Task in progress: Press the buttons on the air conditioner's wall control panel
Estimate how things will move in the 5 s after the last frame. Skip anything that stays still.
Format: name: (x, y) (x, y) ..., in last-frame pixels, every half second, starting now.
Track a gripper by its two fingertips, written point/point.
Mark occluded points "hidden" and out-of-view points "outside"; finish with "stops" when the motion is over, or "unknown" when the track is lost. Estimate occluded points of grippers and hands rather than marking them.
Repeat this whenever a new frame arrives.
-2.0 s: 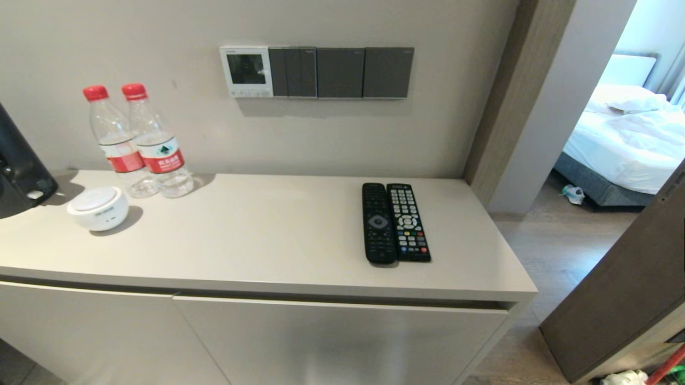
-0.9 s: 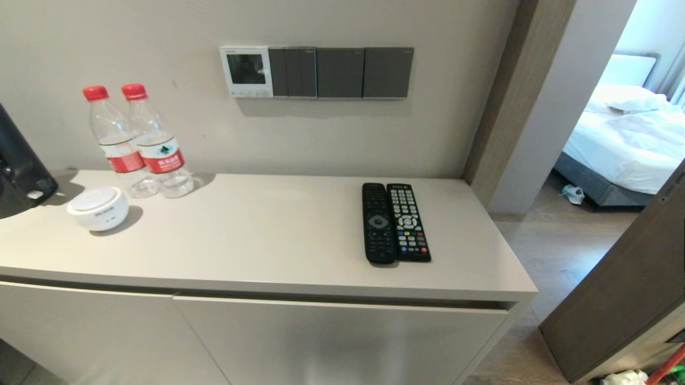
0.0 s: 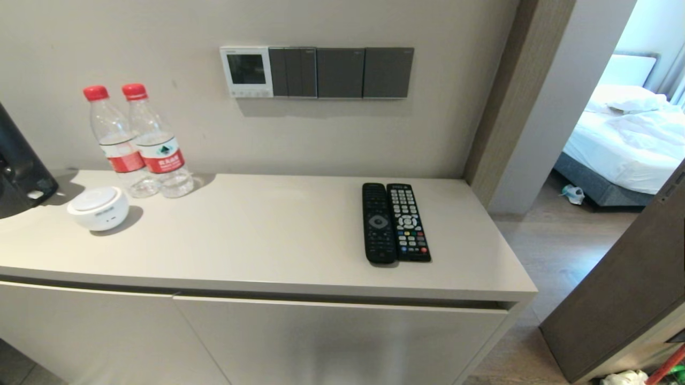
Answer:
robot's left gripper: outside (81, 166)/(82, 166) (199, 90)/(200, 90) (269, 70)/(270, 69) (303, 84)/(304, 84) (300, 89)/(301, 89) (296, 96)/(297, 96) stops

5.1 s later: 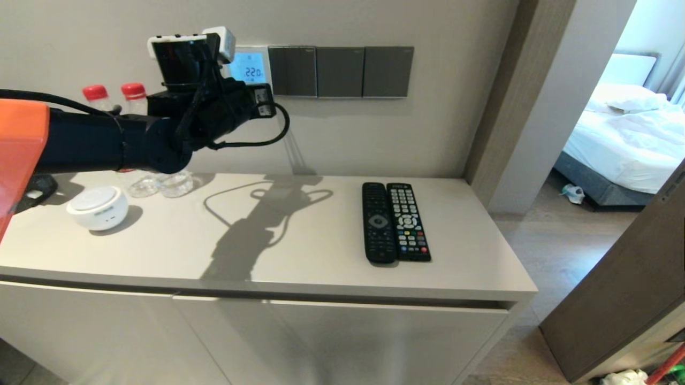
robot's left gripper: (295, 98)/(296, 98) (281, 86)/(282, 86) (272, 92)/(273, 92) (266, 95)/(267, 95) (263, 97)/(264, 97) (262, 98)/(263, 98) (263, 102)/(264, 102) (262, 102)/(263, 102) (255, 94)/(256, 94) stops

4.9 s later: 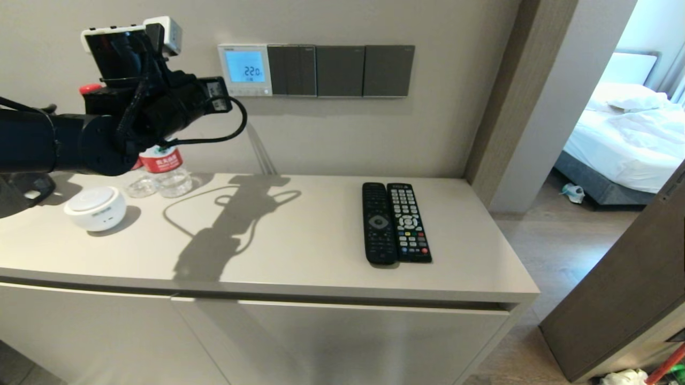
robot's left gripper: (254, 91)/(255, 91) (258, 97)/(259, 97) (262, 100)/(262, 100) (265, 102)/(265, 102) (265, 102)/(266, 102) (263, 100)/(264, 100) (258, 94)/(259, 94) (257, 93)/(258, 93) (251, 91)/(252, 91) (216, 110)/(217, 110) (100, 161)/(102, 161)

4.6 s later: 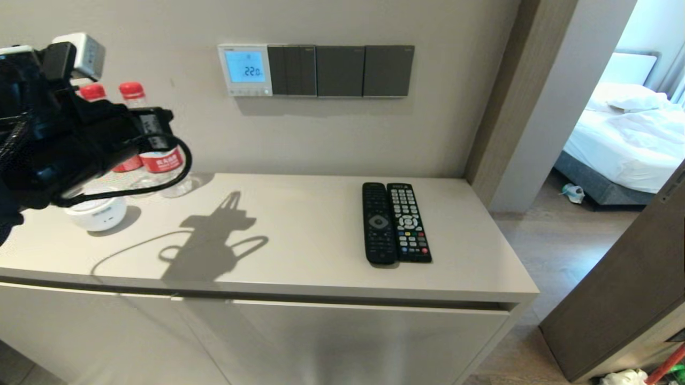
robot's left gripper: (201, 118)/(202, 118) (74, 180)/(76, 179) (28, 349)/(30, 349) outside outside outside outside stops

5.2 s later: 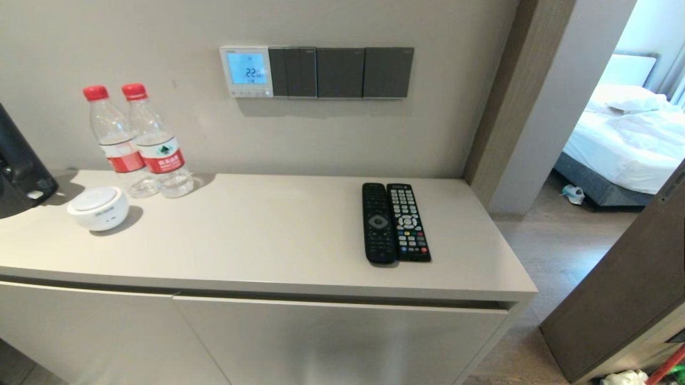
robot's left gripper: outside outside outside outside outside (154, 111)/(155, 111) (254, 101)/(256, 101) (292, 99)/(293, 99) (300, 98)/(301, 98) stops

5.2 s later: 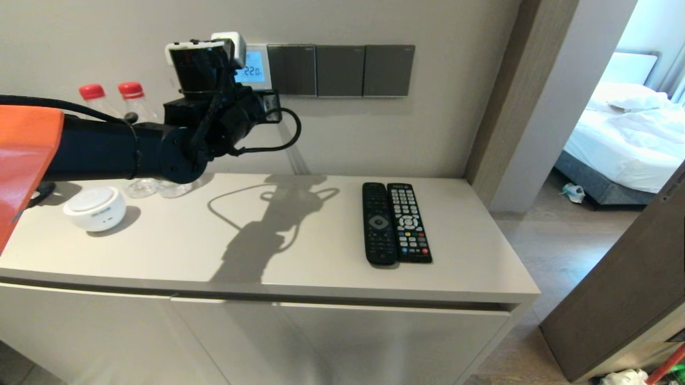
robot's left gripper: (298, 102)/(299, 102) (296, 104)/(297, 104) (289, 93)/(290, 93) (252, 57)/(253, 57) (157, 88)/(159, 88) (34, 245)/(36, 244) outside outside outside outside outside

